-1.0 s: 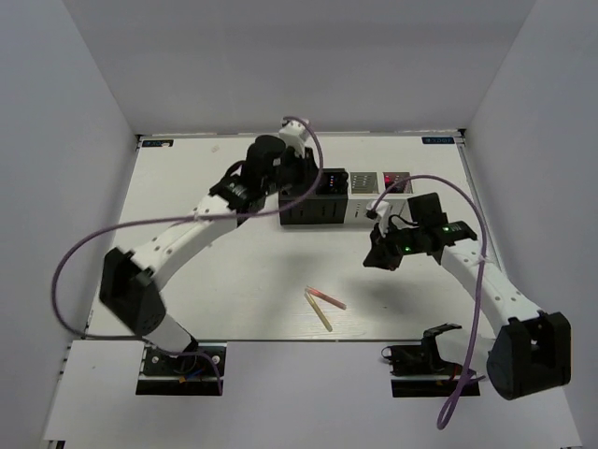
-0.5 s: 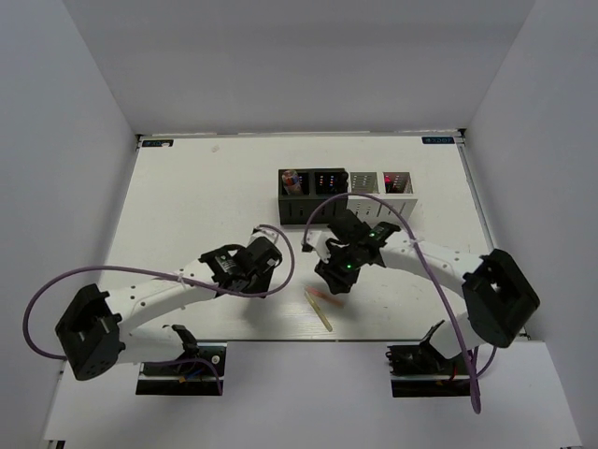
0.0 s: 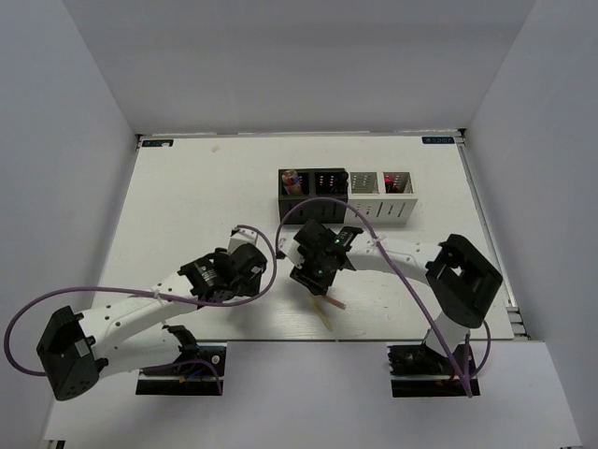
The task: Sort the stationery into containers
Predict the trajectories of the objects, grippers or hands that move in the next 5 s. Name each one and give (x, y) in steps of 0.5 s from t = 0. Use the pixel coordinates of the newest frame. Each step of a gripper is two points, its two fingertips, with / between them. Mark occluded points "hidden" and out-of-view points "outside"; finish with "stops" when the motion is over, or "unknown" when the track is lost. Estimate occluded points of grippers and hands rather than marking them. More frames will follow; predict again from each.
orange-pink pen: (326, 297) (327, 295) (329, 292) (335, 280) hidden hidden (362, 170) (368, 188) stops
robot's left gripper: (229, 279)/(253, 283) (219, 285)/(249, 289) (219, 284)/(249, 288) (230, 286)/(259, 290) (249, 283)/(277, 289) (261, 279)/(289, 285) (269, 277)/(295, 281) (291, 277)/(306, 275) (296, 301)/(317, 295) (300, 300)/(310, 297) (307, 295)/(307, 295)
robot's right gripper: (313, 293)/(318, 281) (314, 295)/(318, 285) (316, 287)/(317, 286) (329, 265)/(330, 264) (355, 182)/(356, 181) (363, 146)/(364, 146) (354, 163)/(362, 160) (368, 160)/(370, 159) (388, 220)/(388, 220) (393, 228)/(393, 228) (387, 230)/(407, 227)

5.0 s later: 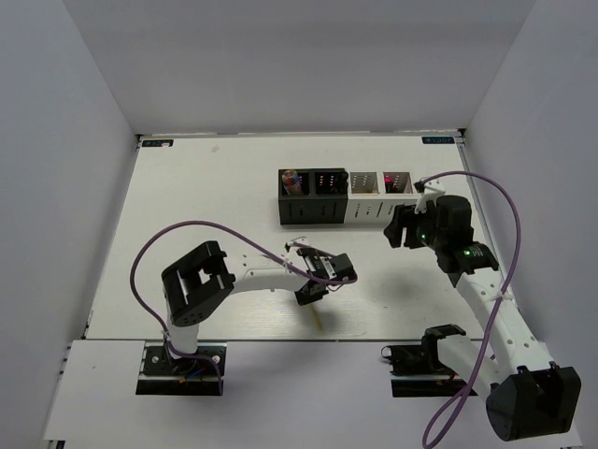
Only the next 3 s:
robot's left gripper: (307, 297)/(307, 297) (338, 221)/(339, 221) (383, 148)/(383, 148) (359, 144)/(360, 144) (363, 157)/(363, 157) (351, 159)/(379, 165) (348, 171)/(361, 176)
robot's right gripper: (386, 230)/(408, 227) (401, 229)/(401, 229) (401, 234)/(401, 234) (403, 234)/(403, 234) (405, 233)/(405, 233) (395, 235)/(415, 231) (399, 233)/(425, 231)

